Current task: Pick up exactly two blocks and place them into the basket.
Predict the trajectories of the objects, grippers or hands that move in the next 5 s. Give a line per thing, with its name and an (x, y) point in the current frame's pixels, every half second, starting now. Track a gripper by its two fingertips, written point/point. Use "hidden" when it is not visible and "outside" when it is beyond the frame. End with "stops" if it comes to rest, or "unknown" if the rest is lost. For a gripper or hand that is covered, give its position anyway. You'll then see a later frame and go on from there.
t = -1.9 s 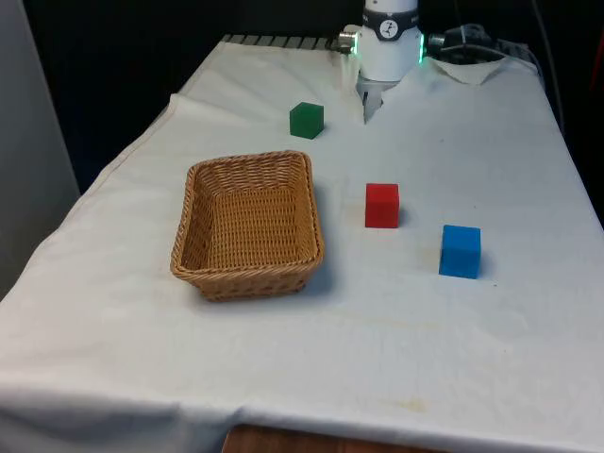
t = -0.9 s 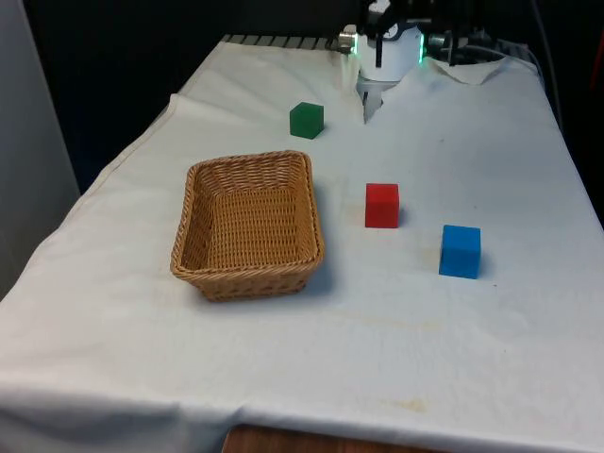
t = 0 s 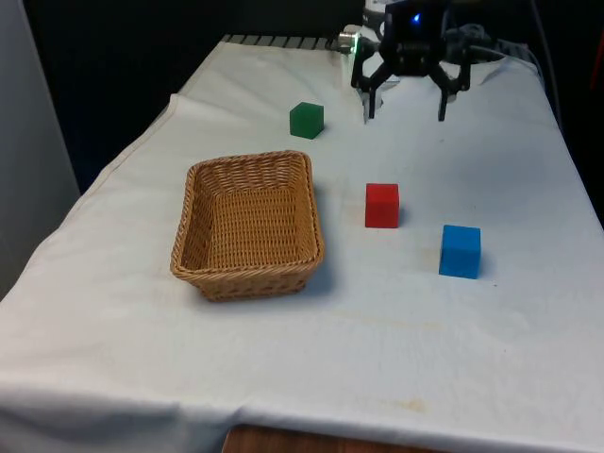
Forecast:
red block: (382, 206) (382, 206) (382, 206) (382, 206) (382, 205) (382, 201) (381, 198) (379, 174) (372, 149) (350, 150) (323, 175)
black two-finger gripper: (371, 118)/(441, 120) (363, 147)/(430, 151) (359, 177)/(423, 182) (355, 187)/(418, 192) (352, 198)/(411, 204) (356, 202)/(405, 207) (360, 206)/(399, 210) (358, 184)/(397, 188) (350, 160)/(391, 164) (327, 162)/(371, 166) (299, 187)/(345, 192)

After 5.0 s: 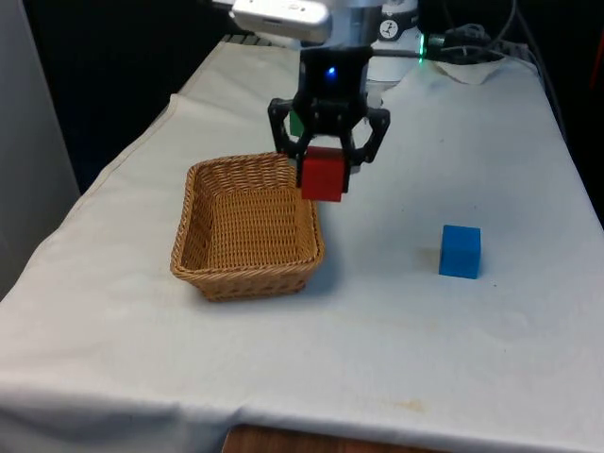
red block: (323, 175) (285, 198) (263, 237) (260, 245) (261, 253) stops
black two-finger gripper: (299, 187)/(345, 192) (261, 211)/(308, 217) (242, 248)/(286, 255) (234, 252)/(285, 257) (227, 241)/(299, 248) (247, 216)/(323, 221) (274, 195)/(353, 200) (314, 190)/(393, 193) (359, 196)/(438, 198) (394, 201)/(472, 202) (415, 204)/(492, 205)

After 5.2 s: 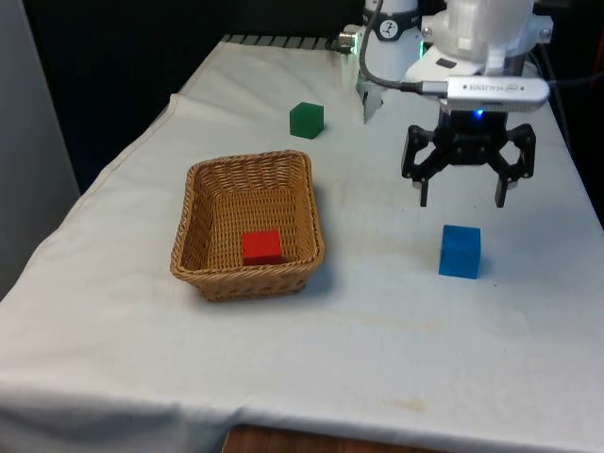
blue block: (461, 252) (461, 252) (465, 255) (465, 255) (465, 255) (465, 255) (465, 255) (466, 255) (473, 253) (466, 214) (444, 177)
black two-finger gripper: (423, 206)/(499, 207) (440, 226)/(514, 226) (450, 241)/(521, 247) (453, 231)/(527, 233) (444, 231)/(520, 229) (426, 243)/(500, 242) (435, 253)/(508, 251) (439, 262)/(505, 260) (449, 265)/(497, 263) (443, 227)/(487, 226) (420, 189)/(465, 188)

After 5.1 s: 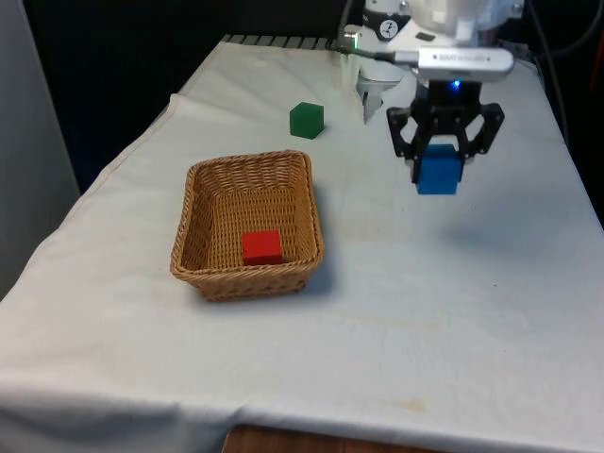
blue block: (439, 170) (411, 151) (377, 146) (338, 153) (306, 166) (279, 174) (254, 186) (238, 206) (235, 210) stops
black two-finger gripper: (415, 182)/(460, 181) (387, 163)/(432, 163) (354, 157)/(398, 158) (316, 164)/(359, 165) (285, 177)/(327, 177) (259, 186)/(299, 185) (234, 198)/(275, 197) (214, 203)/(267, 204) (204, 202)/(267, 202) (220, 175)/(288, 175) (252, 155)/(323, 154)

